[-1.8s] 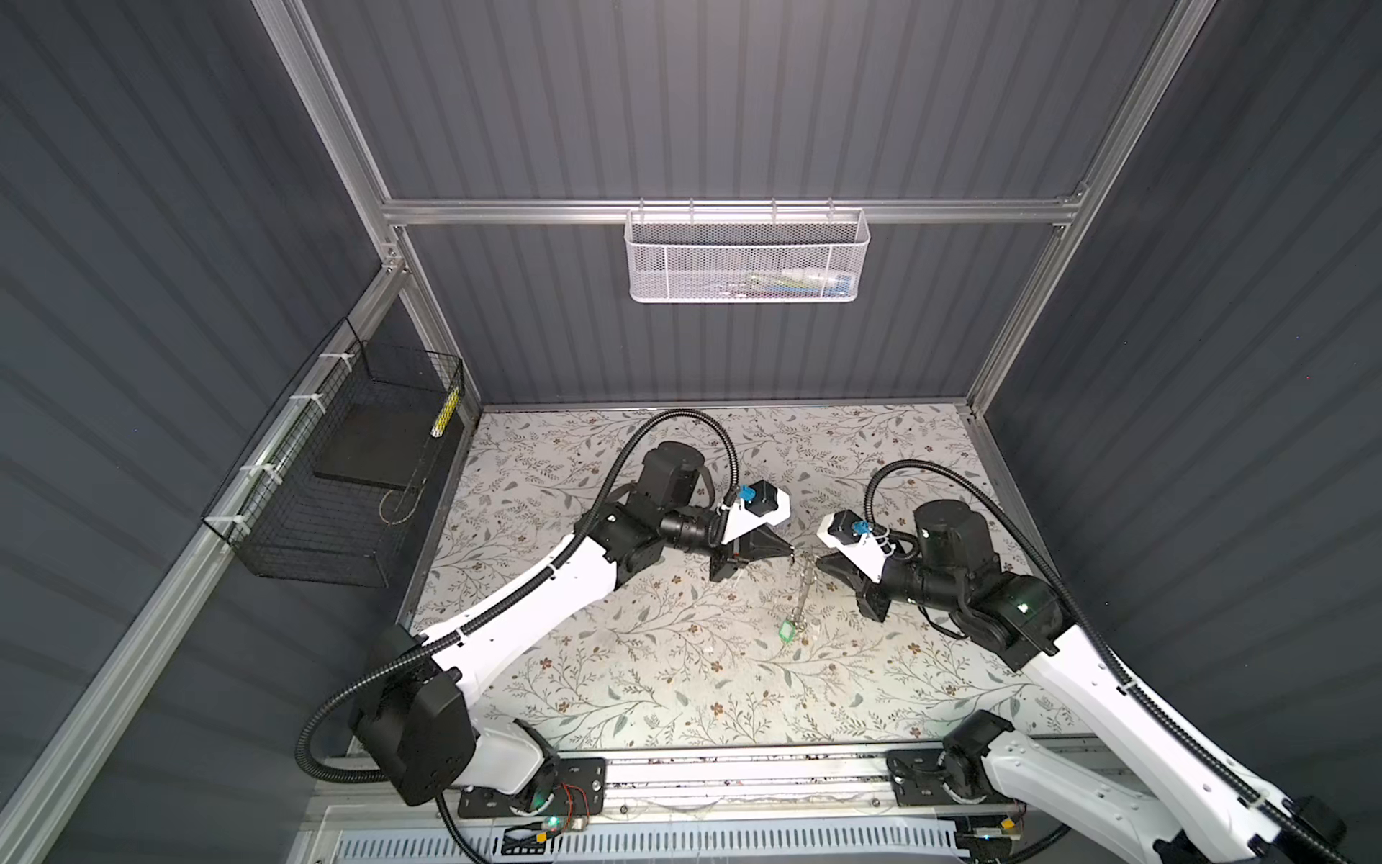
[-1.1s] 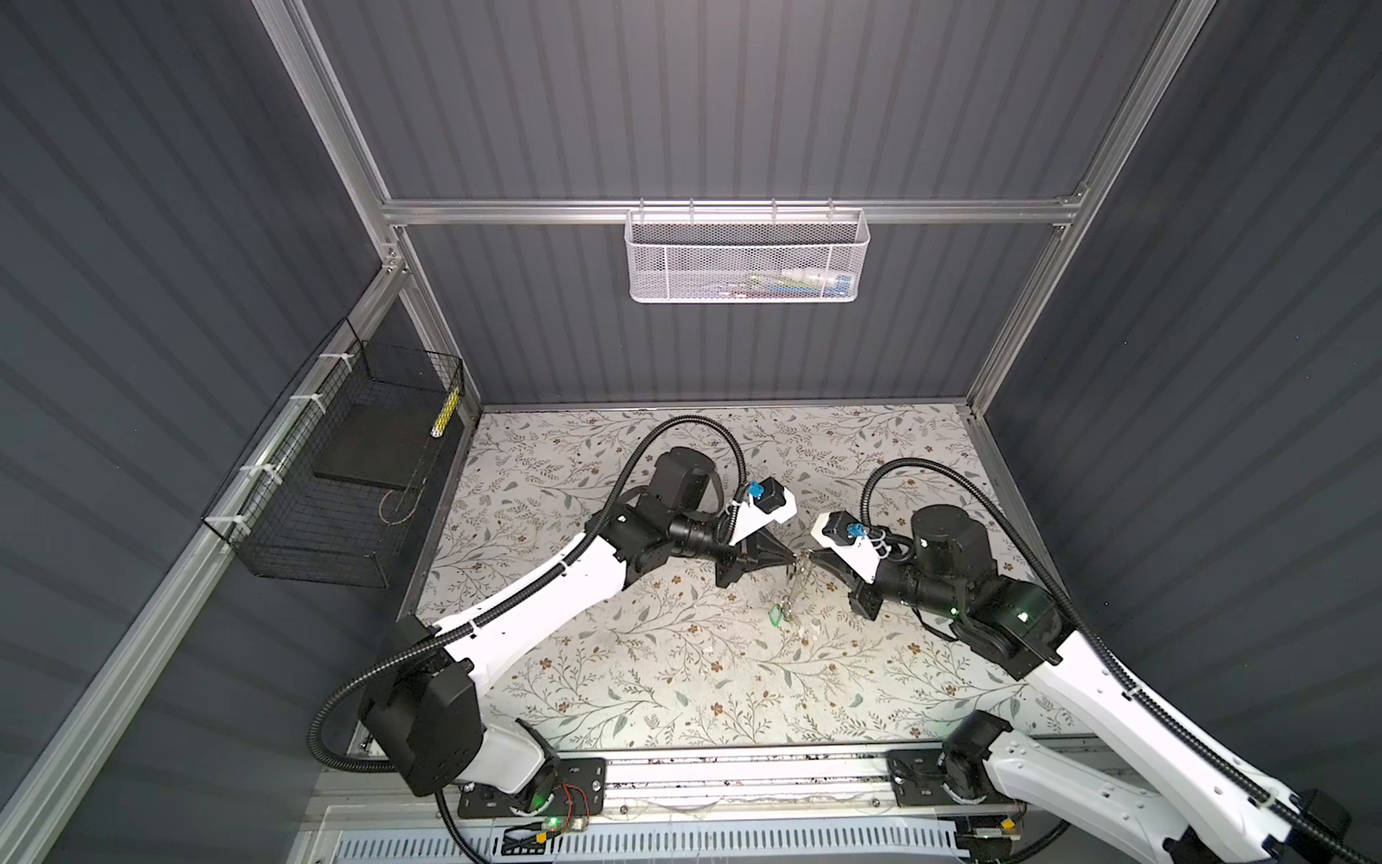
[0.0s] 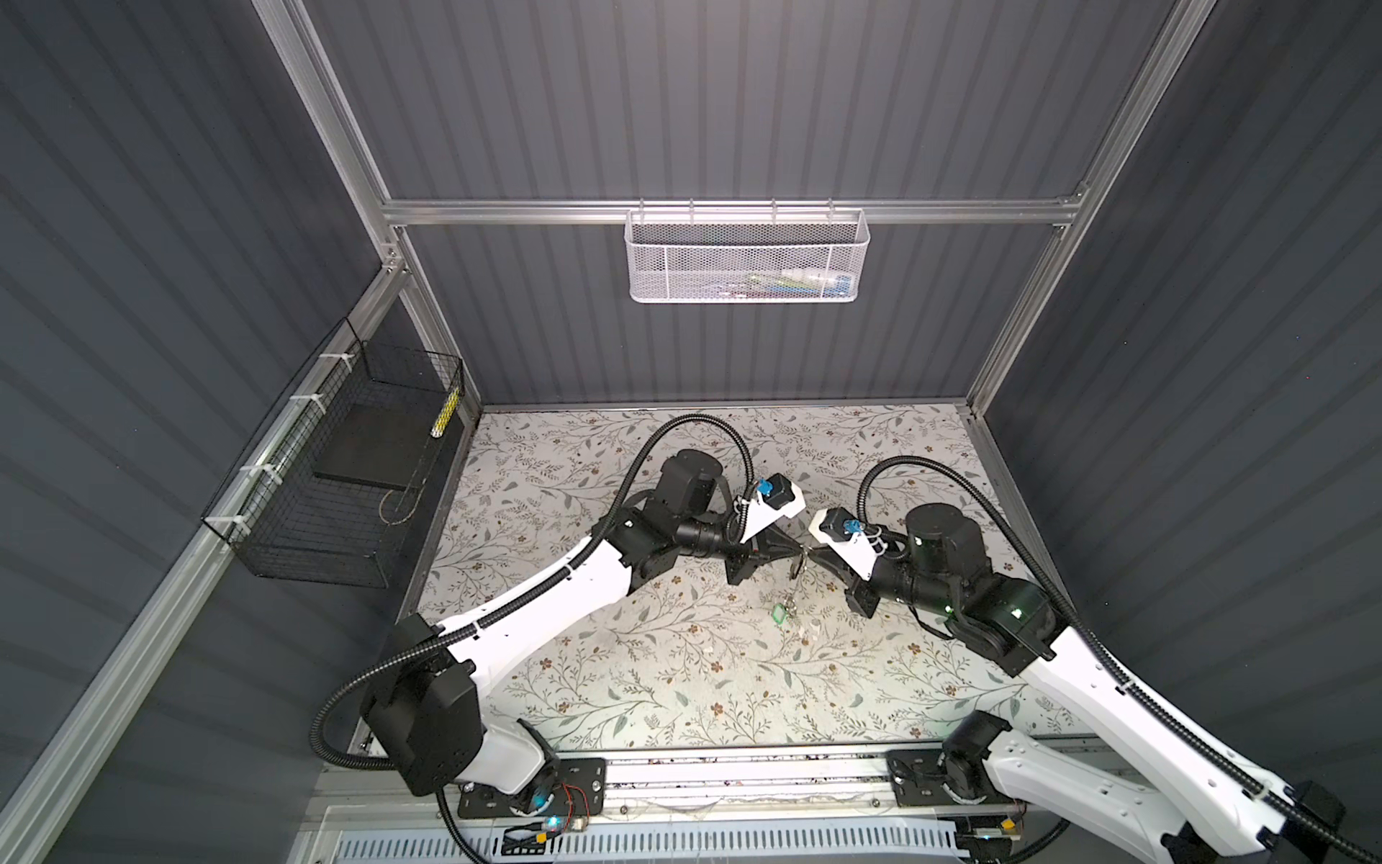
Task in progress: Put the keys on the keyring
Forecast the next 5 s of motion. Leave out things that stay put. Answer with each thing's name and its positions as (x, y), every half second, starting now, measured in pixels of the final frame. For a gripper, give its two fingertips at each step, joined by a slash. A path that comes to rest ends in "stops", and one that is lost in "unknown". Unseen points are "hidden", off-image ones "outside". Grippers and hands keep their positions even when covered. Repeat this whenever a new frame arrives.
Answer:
grey metal keyring plate: (797, 575) (797, 573) (798, 574) (801, 575) (803, 579) (803, 579) (786, 594) (780, 600) (775, 598) stops
key with green tag: (780, 611) (781, 606) (783, 607) (786, 610) (788, 615) (788, 610) (771, 632) stops
key with black tag: (795, 566) (797, 560) (798, 559) (799, 560) (803, 562) (801, 564) (786, 575) (775, 584) (771, 590) (773, 587) (775, 574)
robot's left gripper: (799, 548)/(799, 548) (799, 542)/(799, 542) (800, 543)/(800, 543) (801, 543)/(801, 543) (803, 543)/(803, 543) (802, 548)/(802, 548) (776, 528)/(780, 548) (768, 540)/(768, 562) (775, 558)/(775, 574) (780, 570)/(780, 570) (785, 556)/(785, 556)
robot's right gripper: (811, 555)/(811, 554) (812, 551)/(812, 551) (814, 552)/(814, 552) (814, 554)/(814, 554) (818, 559)/(818, 558) (817, 557)/(817, 557) (798, 566)/(798, 565) (789, 571)/(789, 571) (786, 574)/(786, 573) (785, 572)/(785, 572) (802, 572)/(809, 551)

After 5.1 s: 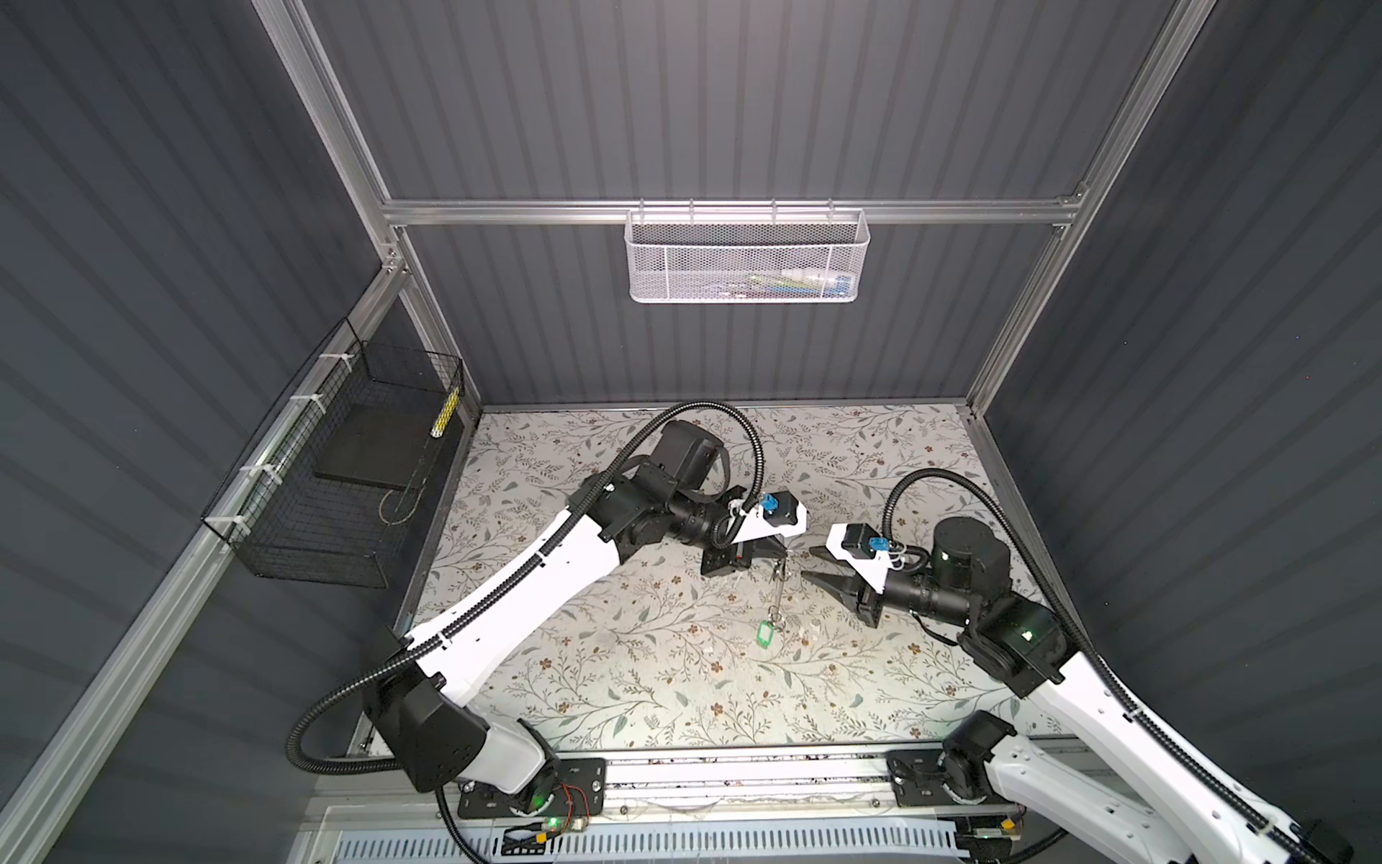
key with green tag: (764, 633) (773, 642) (777, 621) (772, 616) (769, 620) (774, 624) (777, 618) (769, 624) (782, 610) (765, 604) (778, 612)
robot's left gripper: (785, 555)/(785, 555) (788, 565)/(788, 565) (787, 554)/(786, 572) (762, 543)/(764, 556) (768, 544)/(769, 559) (772, 558)/(772, 559) (777, 557)/(777, 568) (773, 560)/(776, 581) (777, 555)/(781, 571) (768, 546)/(775, 573) (758, 552)/(764, 582)

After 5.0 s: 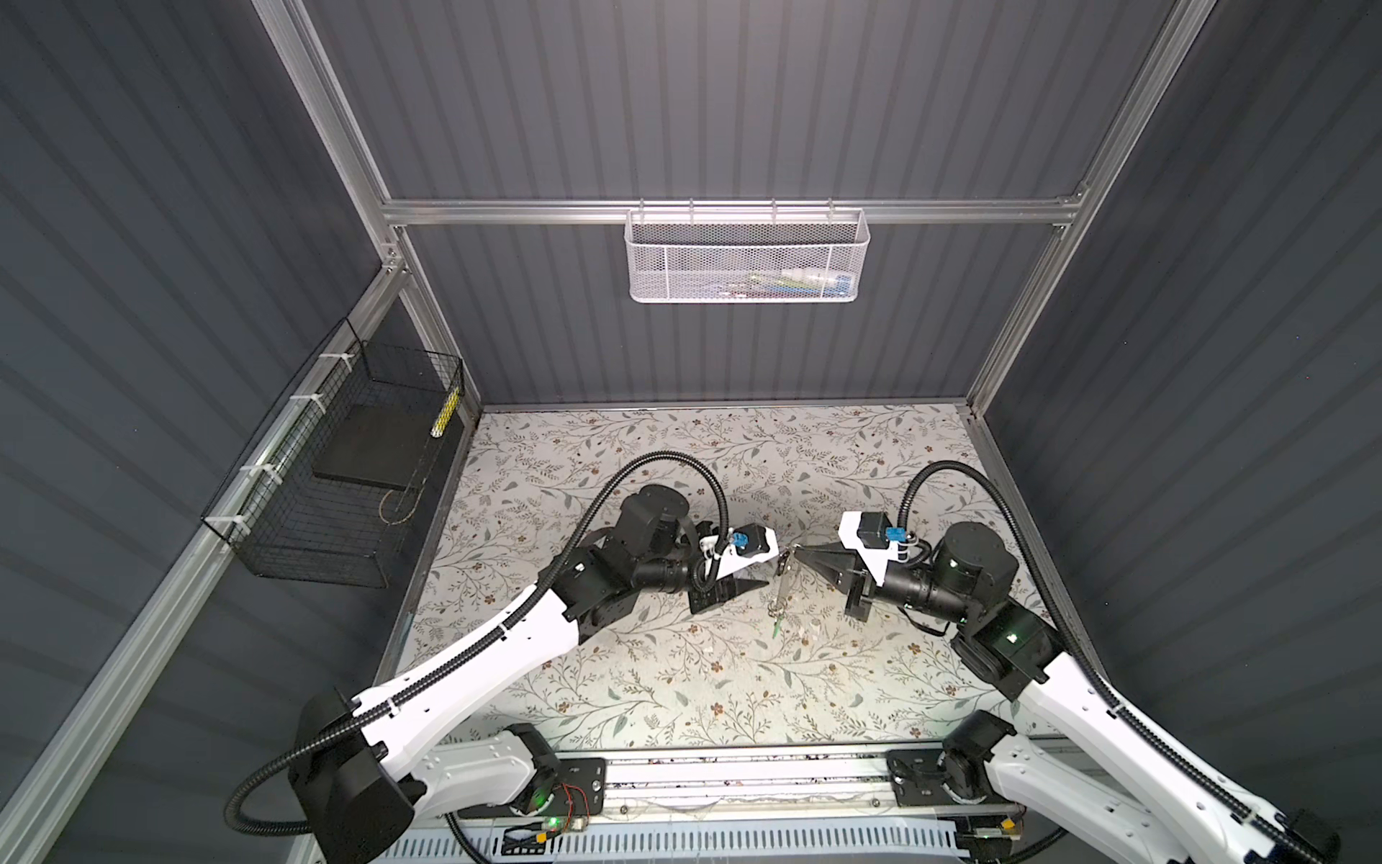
key with green tag: (777, 611) (788, 622) (789, 616) (792, 621) (797, 632) (790, 628) (778, 619) (773, 624) (773, 624) (769, 621) (764, 617)
robot's left gripper: (759, 552)/(765, 582) (768, 554)/(773, 579) (782, 557)/(787, 577) (785, 562)/(786, 569) (784, 574)/(785, 575) (776, 560)/(779, 587) (752, 539)/(756, 562) (775, 549)/(775, 565) (778, 556)/(778, 566) (781, 561)/(781, 561) (776, 549)/(776, 549)

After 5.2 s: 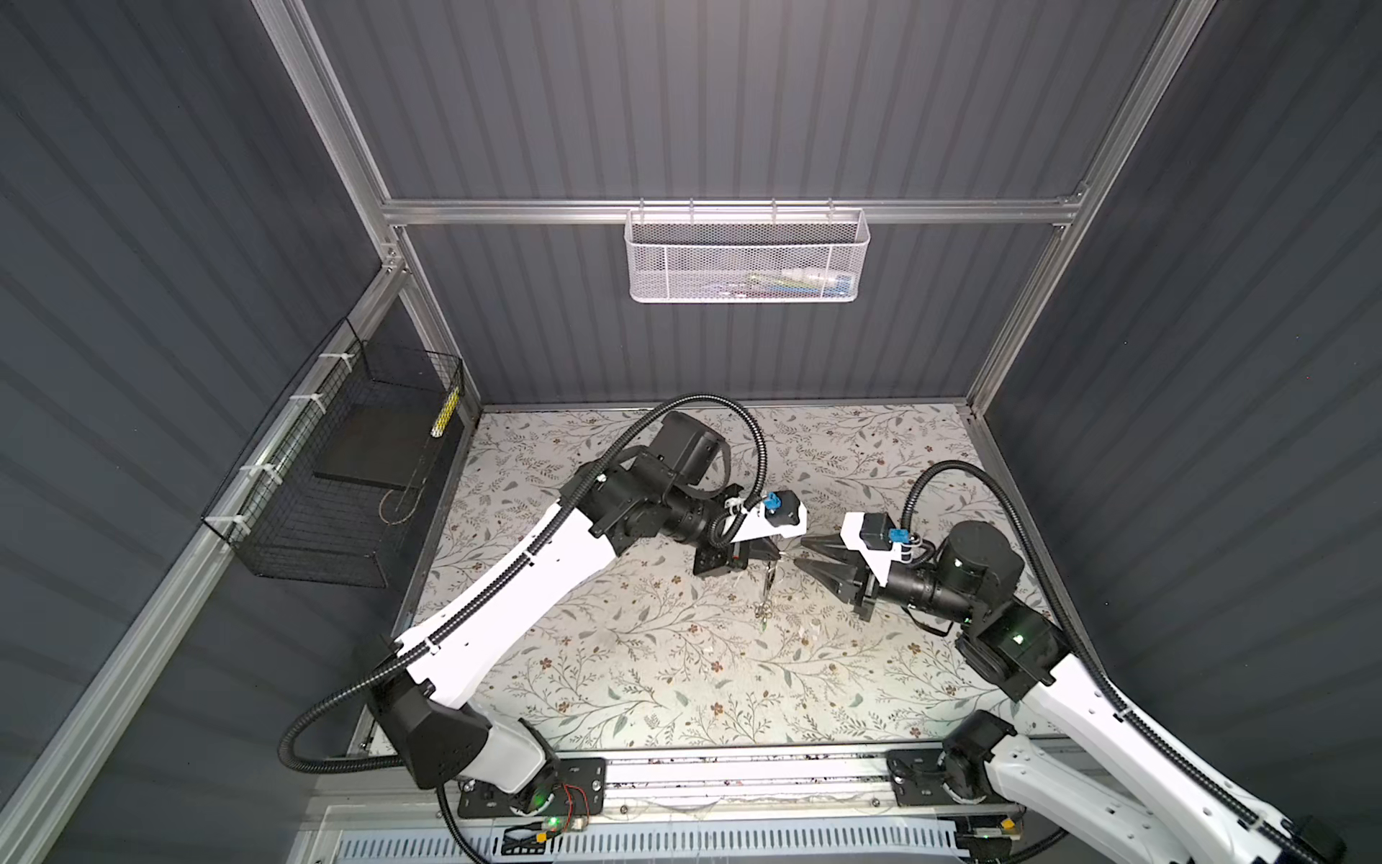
robot's left gripper: (777, 557)/(777, 557) (769, 566)/(769, 566) (770, 568)/(770, 568) (773, 557)/(772, 571) (747, 544)/(749, 570) (759, 552)/(763, 576) (768, 556)/(769, 560) (775, 566)/(775, 567) (750, 532)/(756, 565) (749, 531)/(753, 554) (764, 541)/(765, 556)
robot's right gripper: (796, 560)/(801, 542) (779, 565)/(782, 552) (776, 565)/(777, 558) (776, 562)/(776, 562) (779, 556)/(779, 555) (780, 543)/(780, 543) (778, 537)/(778, 537) (775, 538)/(775, 538) stops

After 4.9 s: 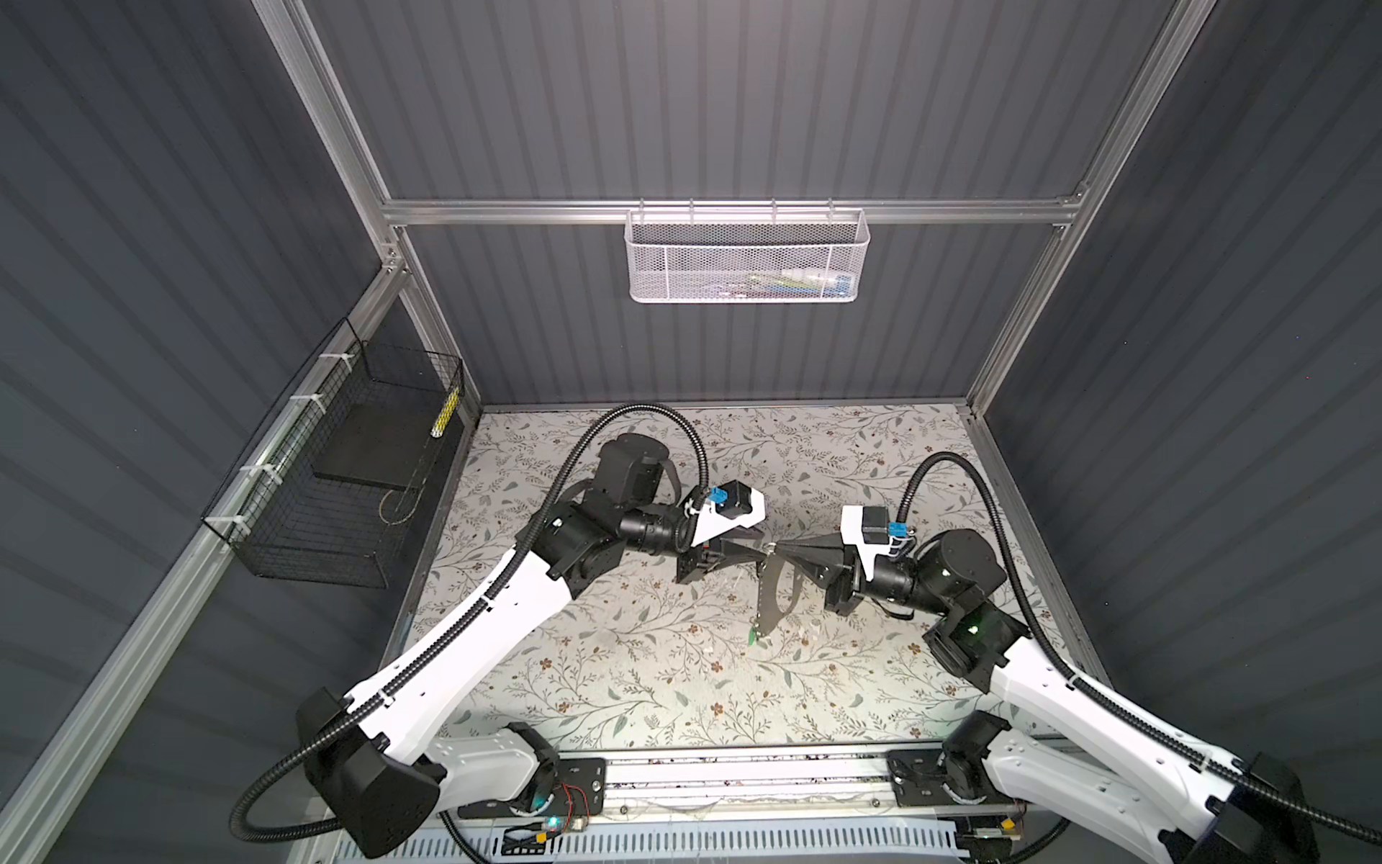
key with green tag: (756, 633) (747, 611) (750, 622) (754, 619) (751, 606) (751, 625) (751, 621) (755, 619) (767, 622) (788, 625) (768, 626)
robot's left gripper: (762, 537)/(763, 555) (766, 549)/(766, 549) (763, 531)/(763, 531) (766, 551)/(766, 551) (766, 555)/(766, 555) (765, 556)/(765, 557) (732, 517)/(736, 545) (743, 545)/(747, 572) (763, 555)/(765, 577) (775, 563)/(777, 582) (773, 565)/(775, 579)

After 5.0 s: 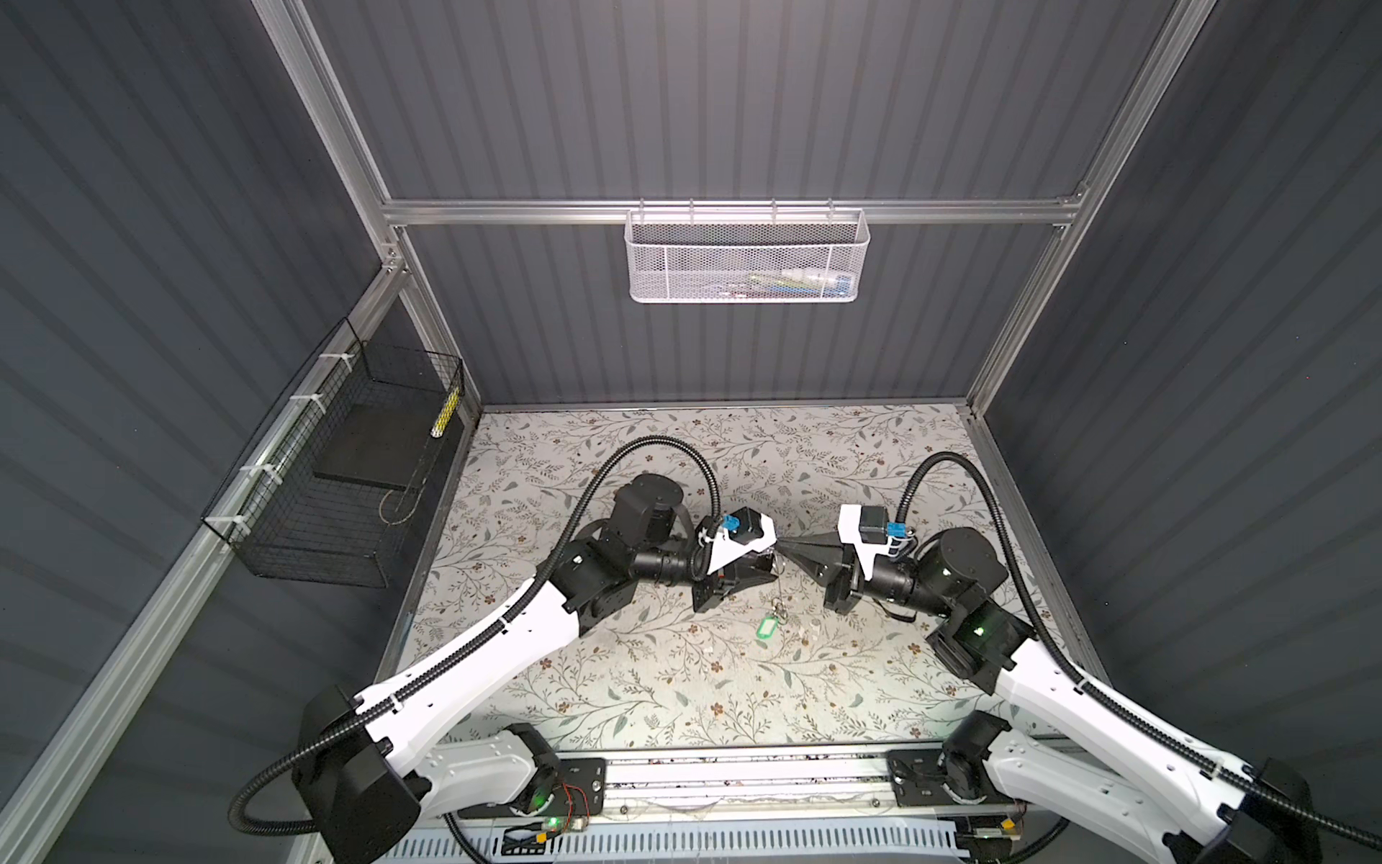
key with green tag: (767, 626) (762, 628) (758, 630) (752, 626) (742, 613) (732, 600) (751, 598) (769, 596) (788, 594) stops
key with black tag: (767, 564) (766, 565) (765, 565) (763, 563) (759, 557) (756, 551) (737, 559) (718, 567) (700, 575) stops
robot's left gripper: (773, 564)/(775, 578) (774, 568)/(774, 569) (770, 564)/(770, 566) (761, 560)/(761, 561) (756, 554)/(756, 555) (775, 543)/(775, 544) (820, 533)/(820, 534) (720, 558)/(720, 559) (683, 567)/(688, 578) (570, 520)/(616, 540) (549, 533)/(596, 535)
robot's right gripper: (776, 544)/(776, 543) (776, 545)/(776, 545) (776, 553)/(776, 552) (780, 560)/(780, 559) (780, 561)/(780, 561) (808, 560)/(820, 538) (855, 540)/(884, 524) (856, 541)/(895, 531) (881, 519)/(925, 517) stops

